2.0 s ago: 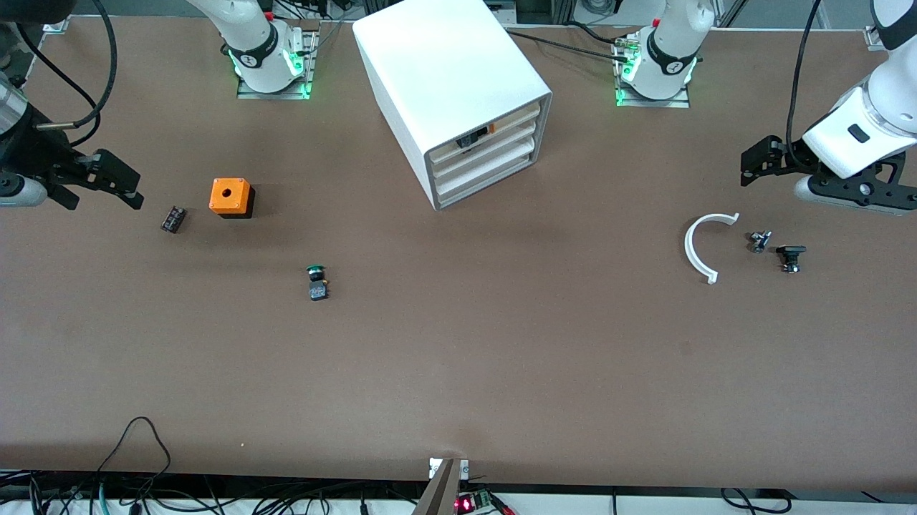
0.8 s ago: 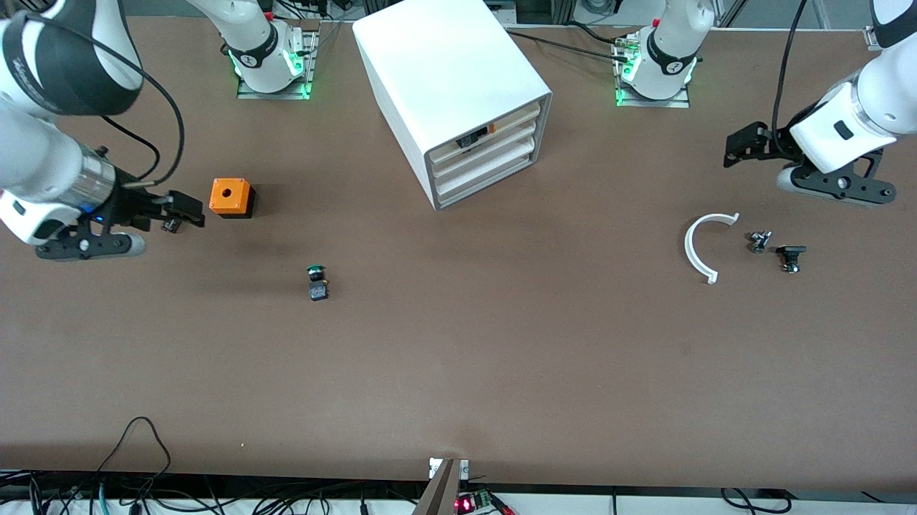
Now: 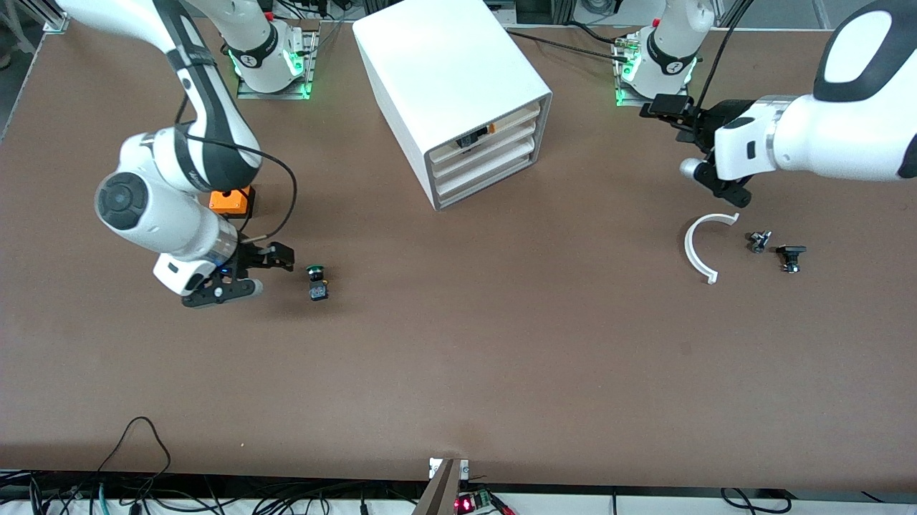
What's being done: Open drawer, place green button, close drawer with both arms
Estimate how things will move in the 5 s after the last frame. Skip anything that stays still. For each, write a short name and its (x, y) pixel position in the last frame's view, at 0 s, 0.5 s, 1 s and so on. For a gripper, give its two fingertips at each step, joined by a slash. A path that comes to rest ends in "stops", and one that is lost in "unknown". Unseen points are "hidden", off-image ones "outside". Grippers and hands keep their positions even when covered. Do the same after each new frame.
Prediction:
green push button: (318, 283) (318, 283) (318, 283) (318, 283) (318, 281) (319, 276) (328, 271) (356, 263) (399, 253) (439, 242) (479, 232)
white drawer: (467, 136) (467, 136) (467, 136) (467, 136) (467, 136) (467, 136) (473, 145) (490, 171) (503, 192) stops
robot's left gripper: (643, 111)/(676, 134) (606, 128)/(627, 152) (574, 150)/(584, 171) (534, 168)/(539, 180) (509, 162)/(512, 173) (499, 154)/(501, 164) (502, 161)/(502, 163) (526, 198)/(527, 200) (536, 216)/(537, 221) (547, 216)/(557, 231) (576, 198)/(597, 213)
robot's right gripper: (247, 276)/(289, 268) (280, 290)/(317, 281) (299, 294)/(334, 286) (310, 294)/(331, 289) (313, 295)/(328, 291) (311, 287)/(327, 287) (307, 278)/(324, 284) (341, 268)/(356, 279) (390, 252)/(404, 266) (432, 234)/(445, 247) (472, 227)/(483, 241)

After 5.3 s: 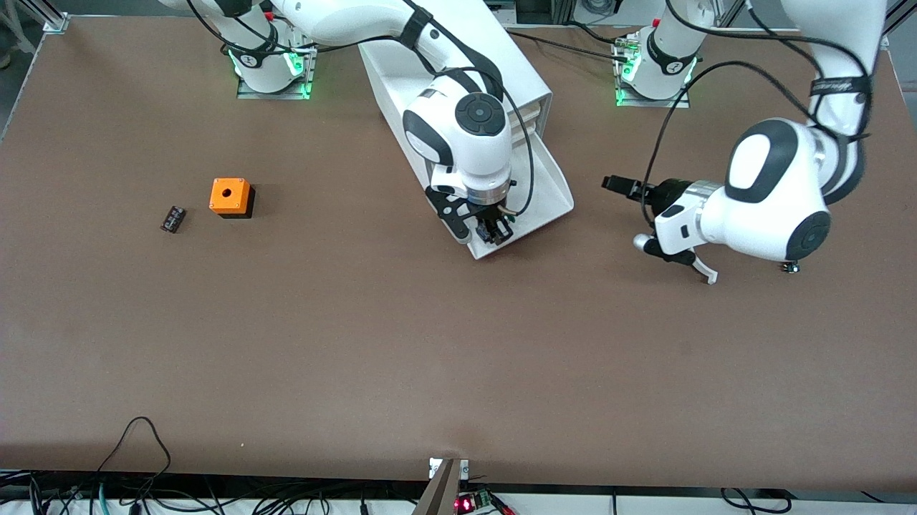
green push button: (500, 226) (505, 225) (507, 225) (507, 225) (507, 225) (507, 225) (507, 225) (504, 220) (494, 205) (478, 179) (472, 168)
white drawer: (503, 193) (503, 193) (503, 193) (503, 193) (503, 193) (503, 193) (503, 193) (500, 189) (489, 173) (474, 148) (468, 137)
robot's left gripper: (605, 182)/(637, 194) (685, 166)/(735, 178) (706, 176)/(760, 186) (691, 204)/(747, 203) (668, 231)/(717, 223) (599, 244)/(636, 229) (541, 251)/(570, 233) (520, 243)/(551, 226) (500, 227)/(531, 212) (479, 202)/(512, 189) (471, 188)/(503, 176)
robot's right gripper: (483, 227)/(493, 240) (495, 219)/(504, 232) (489, 217)/(509, 244) (456, 248)/(484, 277) (379, 263)/(416, 287) (274, 269)/(318, 285) (187, 260)/(235, 267) (132, 240)/(184, 244) (104, 216)/(158, 220) (72, 205)/(130, 210) (72, 207)/(130, 211)

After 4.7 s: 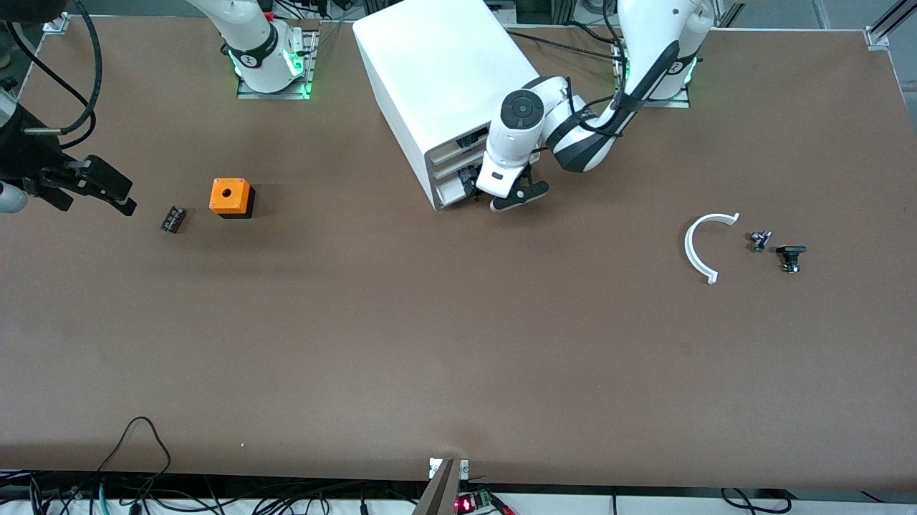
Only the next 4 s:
robot's left gripper: (476, 197)/(509, 184) (471, 187)/(503, 175) (475, 186)/(508, 172) (504, 191)/(542, 177) (572, 192)/(620, 188) (669, 207)/(724, 213) (740, 211)/(797, 223) (759, 183)/(818, 194) (755, 183)/(813, 193)

